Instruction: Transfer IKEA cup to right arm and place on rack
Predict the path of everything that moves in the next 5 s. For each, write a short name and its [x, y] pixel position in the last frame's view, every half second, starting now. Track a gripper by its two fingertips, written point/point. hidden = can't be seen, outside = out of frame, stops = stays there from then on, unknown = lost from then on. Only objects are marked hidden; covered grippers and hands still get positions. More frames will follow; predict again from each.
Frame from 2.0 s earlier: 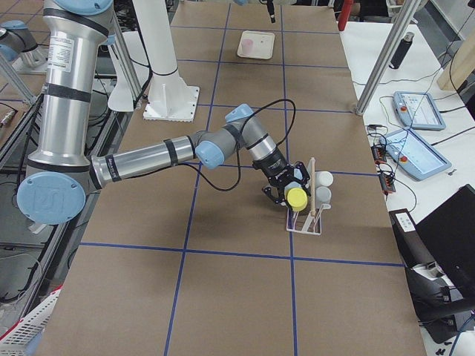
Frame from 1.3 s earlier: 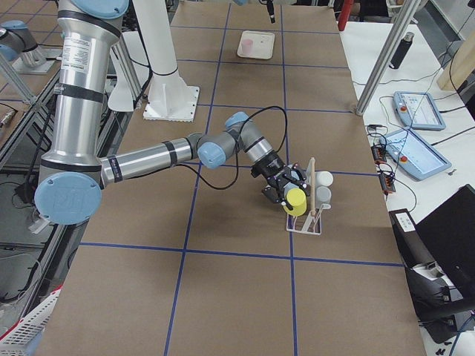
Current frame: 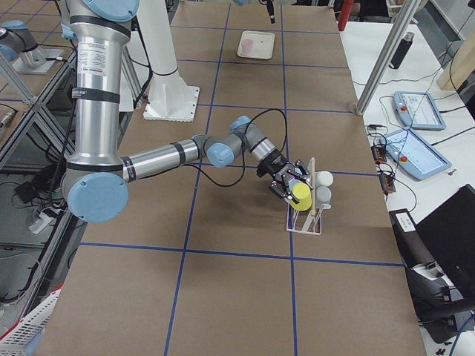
yellow cup: [301, 197] [299, 198] [297, 200] [295, 202] [295, 207] stops
robot's left gripper: [274, 23]/[273, 23] [274, 23]/[274, 23] [274, 23]/[274, 24] [274, 23]/[273, 24] [273, 23]/[273, 24] [273, 23]/[273, 24] [273, 23]/[273, 24] [274, 23]/[274, 24] [274, 23]/[274, 24] [267, 29]/[267, 32] [257, 30]/[257, 34]
robot's right gripper: [299, 203]/[312, 191] [298, 203]/[310, 191] [296, 206]/[308, 195] [294, 206]/[306, 194] [290, 206]/[306, 190] [291, 195]/[307, 179] [281, 178]/[300, 164] [269, 156]/[289, 149] [256, 121]/[273, 128] [246, 109]/[260, 120] [245, 109]/[259, 120]

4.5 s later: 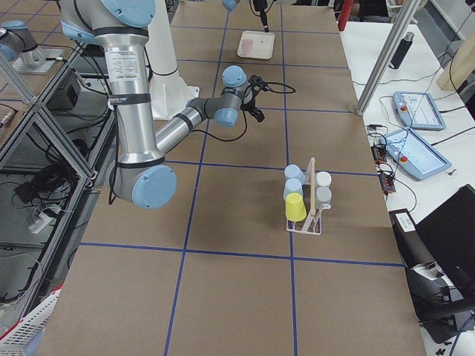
pink cup: [247, 46] [247, 46] [247, 46] [247, 46] [247, 46] [251, 43] [255, 39] [260, 34] [264, 29] [265, 25] [264, 23]
robot's left gripper: [268, 29]/[268, 32] [258, 30]/[257, 34] [251, 34]/[249, 39] [249, 37]/[248, 41] [249, 40]/[248, 41] [250, 40]/[250, 40] [257, 33]/[257, 33] [264, 32]/[264, 32] [265, 26]/[265, 26] [263, 21]/[264, 21] [261, 22]/[261, 21]
robot's right gripper: [246, 109]/[260, 120] [245, 109]/[259, 120] [246, 110]/[259, 120] [248, 112]/[262, 121] [249, 111]/[263, 120] [249, 110]/[263, 119] [251, 105]/[265, 114] [256, 95]/[270, 101] [256, 80]/[270, 85] [253, 63]/[268, 66] [247, 47]/[263, 48]

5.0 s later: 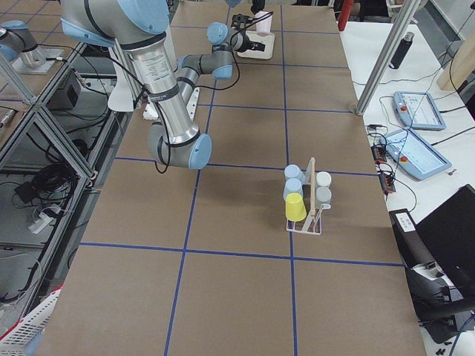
pink cup: [263, 23] [261, 24] [259, 26] [258, 27] [257, 29] [256, 30] [257, 31] [258, 31] [266, 38] [277, 49] [287, 65]
robot's left gripper: [261, 22]/[261, 22] [260, 23]/[260, 23] [257, 25]/[258, 25] [256, 26]/[256, 26] [255, 28]/[255, 27] [255, 29]/[255, 28] [255, 29]/[255, 28] [253, 30]/[257, 23] [256, 31]/[261, 23] [266, 31]/[269, 27] [268, 25]/[269, 26]
robot's right gripper: [247, 46]/[263, 47] [246, 42]/[262, 42] [245, 41]/[262, 40] [246, 40]/[262, 39] [246, 40]/[262, 38] [247, 40]/[263, 38] [251, 39]/[264, 37] [253, 39]/[265, 37] [259, 44]/[270, 42] [271, 55]/[283, 53] [283, 73]/[296, 68]

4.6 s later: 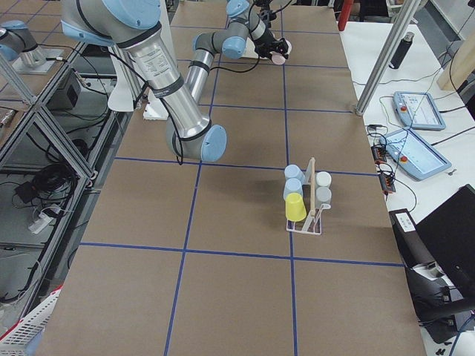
pink cup: [280, 52] [289, 69] [296, 86] [303, 103] [311, 122] [328, 153] [338, 176] [338, 185] [338, 195] [338, 202] [337, 207]
robot's left gripper: [267, 30]/[270, 28] [268, 24]/[269, 25] [270, 21]/[269, 23] [271, 15]/[269, 19] stops
robot's right gripper: [274, 60]/[286, 57] [285, 77]/[298, 71] [294, 95]/[309, 87] [304, 116]/[318, 106] [313, 141]/[326, 130] [334, 170]/[346, 157] [341, 189]/[353, 176] [339, 201]/[351, 188] [338, 208]/[350, 196] [336, 216]/[349, 204] [337, 214]/[349, 202]

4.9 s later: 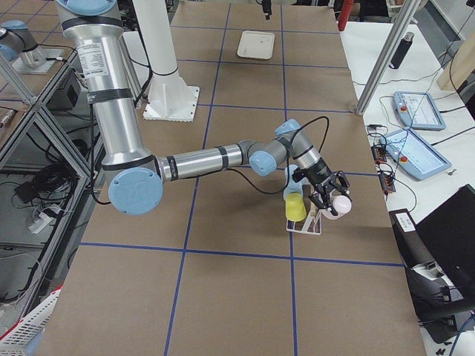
robot's right gripper: [337, 215]/[349, 203] [336, 214]/[348, 202] [335, 216]/[347, 205] [334, 216]/[346, 204] [333, 215]/[345, 204] [333, 215]/[344, 204] [332, 216]/[344, 204] [330, 216]/[343, 203] [330, 216]/[343, 203] [330, 214]/[344, 200] [332, 206]/[348, 190]

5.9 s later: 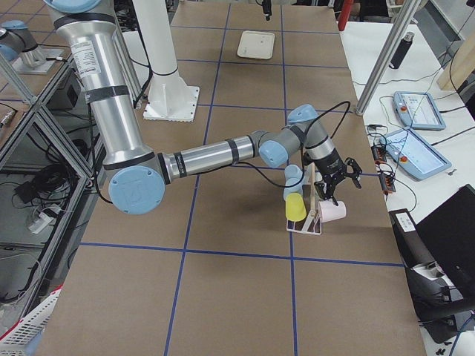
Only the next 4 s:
robot's left gripper: [271, 16]/[268, 20] [273, 10]/[271, 15] outside outside outside outside outside stops
robot's right gripper: [336, 202]/[358, 188] [326, 190]/[353, 184] [314, 176]/[340, 176] [307, 185]/[334, 189] [292, 198]/[310, 214] [272, 219]/[279, 242] [251, 229]/[254, 254] stops

